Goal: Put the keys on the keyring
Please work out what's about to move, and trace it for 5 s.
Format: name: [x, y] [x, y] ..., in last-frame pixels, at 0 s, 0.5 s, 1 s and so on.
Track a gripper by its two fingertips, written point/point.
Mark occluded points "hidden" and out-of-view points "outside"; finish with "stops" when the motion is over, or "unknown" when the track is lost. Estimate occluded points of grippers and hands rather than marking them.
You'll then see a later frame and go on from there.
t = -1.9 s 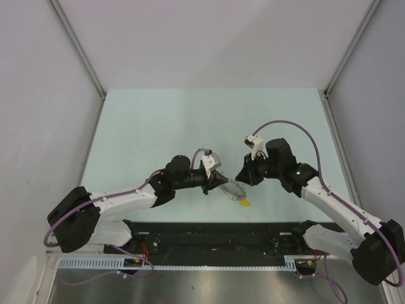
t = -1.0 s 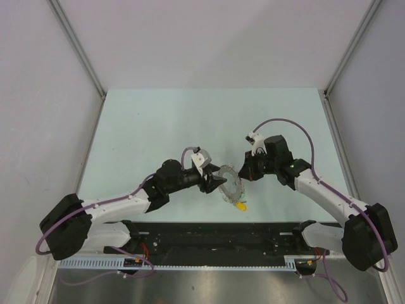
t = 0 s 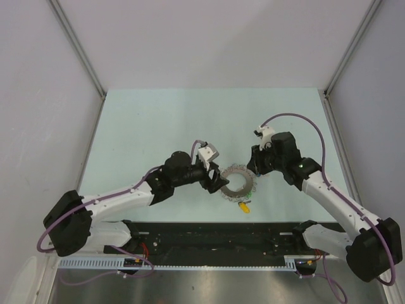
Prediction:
metal keyring disc with wire loops: [237, 182] [236, 182] [236, 182] [219, 187] [215, 187] stops
key with yellow tag: [244, 206] [244, 206] [244, 206] [236, 203] [230, 206] stops
key with blue tag: [258, 175] [258, 173] [258, 172] hidden [239, 182] [239, 182] hidden hidden hidden [239, 184] [239, 184]
key with green tag: [250, 194] [249, 195] [249, 195] [239, 197] [235, 198] stops
robot's left gripper: [218, 166]/[229, 180] [183, 149]/[200, 153] [187, 157]/[204, 162] [191, 160]/[207, 167] [193, 161]/[209, 170] [189, 161]/[205, 172] [189, 161]/[204, 173] [190, 162]/[205, 174] [196, 164]/[211, 177] [207, 169]/[221, 181] [206, 176]/[221, 185]
robot's right gripper: [247, 166]/[251, 164] [258, 167]/[269, 167] [256, 171]/[263, 171] [231, 186]/[238, 185] [232, 178]/[240, 175] [241, 184]/[244, 181] [237, 184]/[239, 180] [234, 183]/[236, 180] [235, 181]/[235, 181] [238, 180]/[240, 178] [237, 182]/[240, 180]

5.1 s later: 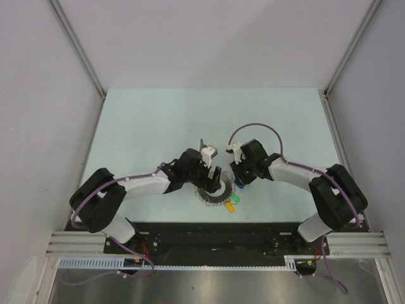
metal keyring disc with wire loops: [215, 187] [212, 186] [209, 185] [207, 185] [206, 185] [206, 185] [207, 183] [210, 182] [211, 181] stops
key with yellow tag: [230, 206] [227, 204] [224, 203] [221, 203] [220, 203] [220, 203] [221, 203] [221, 203] [220, 201] stops
key with blue tag: [239, 184] [237, 186] [234, 188] [232, 190] [230, 191] [229, 190] [228, 186] [229, 180] [230, 178] [230, 175] [230, 174]
key with green tag: [235, 198] [232, 199] [230, 198] [229, 197] [228, 197] [227, 199] [227, 199] [225, 196] [225, 194] [225, 191] [224, 190]
robot's left gripper: [205, 177]/[220, 186] [202, 176]/[219, 184] [194, 174]/[212, 181] [194, 168]/[211, 176] [193, 168]/[210, 177] [196, 169]/[212, 179] [207, 172]/[218, 187] [220, 168]/[224, 181] [223, 168]/[225, 175] [225, 167]/[226, 175] [227, 167]/[228, 172]
robot's right gripper: [237, 182]/[240, 180] [234, 182]/[237, 180] [233, 193]/[236, 191] [229, 181]/[232, 180] [227, 185]/[228, 184] [227, 185]/[227, 185] [229, 179]/[229, 179] [231, 173]/[231, 173] [231, 170]/[231, 170] stops

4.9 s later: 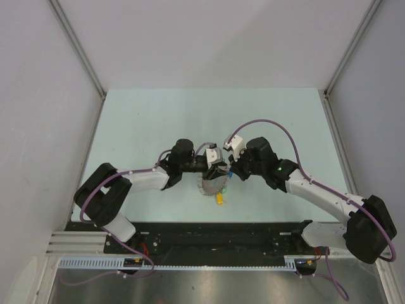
metal keyring disc with wire loops: [213, 180] [215, 178] [217, 176] [221, 179] [225, 179] [225, 179] [227, 179] [229, 179] stops
key with yellow tag: [220, 198] [221, 197] [219, 194] [229, 197] [236, 195] stops
key with blue tag: [230, 174] [230, 174] [235, 170] hidden [238, 168] stops
key with green tag: [224, 190] [225, 188] [225, 188] hidden [242, 182] hidden hidden hidden hidden hidden hidden
robot's left gripper: [227, 165]/[228, 173] [228, 169]/[228, 169] [228, 168]/[228, 168] [230, 168]/[230, 168] [224, 161]/[228, 177] [227, 159]/[232, 170] [228, 160]/[232, 165] stops
robot's right gripper: [230, 169]/[230, 169] [231, 168]/[231, 168] [235, 165]/[235, 165] [237, 164]/[237, 164] [236, 163]/[236, 163] [235, 164]/[235, 164] [235, 163]/[235, 163] [235, 164]/[235, 164] [236, 165]/[236, 165] [240, 162]/[240, 162] [243, 163]/[243, 163]

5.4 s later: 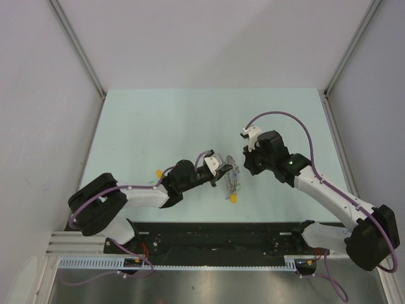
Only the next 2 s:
metal keyring disc with wire loops: [232, 177] [236, 172] [241, 173] stops
key with yellow tag: [233, 198] [236, 195] [243, 198] stops
key with blue tag: [235, 171] [243, 169] [247, 170] stops
robot's left gripper: [232, 166]/[232, 166] [235, 155]/[237, 157] [201, 131]/[219, 137] [148, 130]/[171, 127] [120, 149]/[143, 145]
robot's right gripper: [245, 165]/[245, 165] [255, 155]/[268, 152] [281, 148]/[306, 151] [311, 154]/[336, 163] [312, 157]/[337, 166]

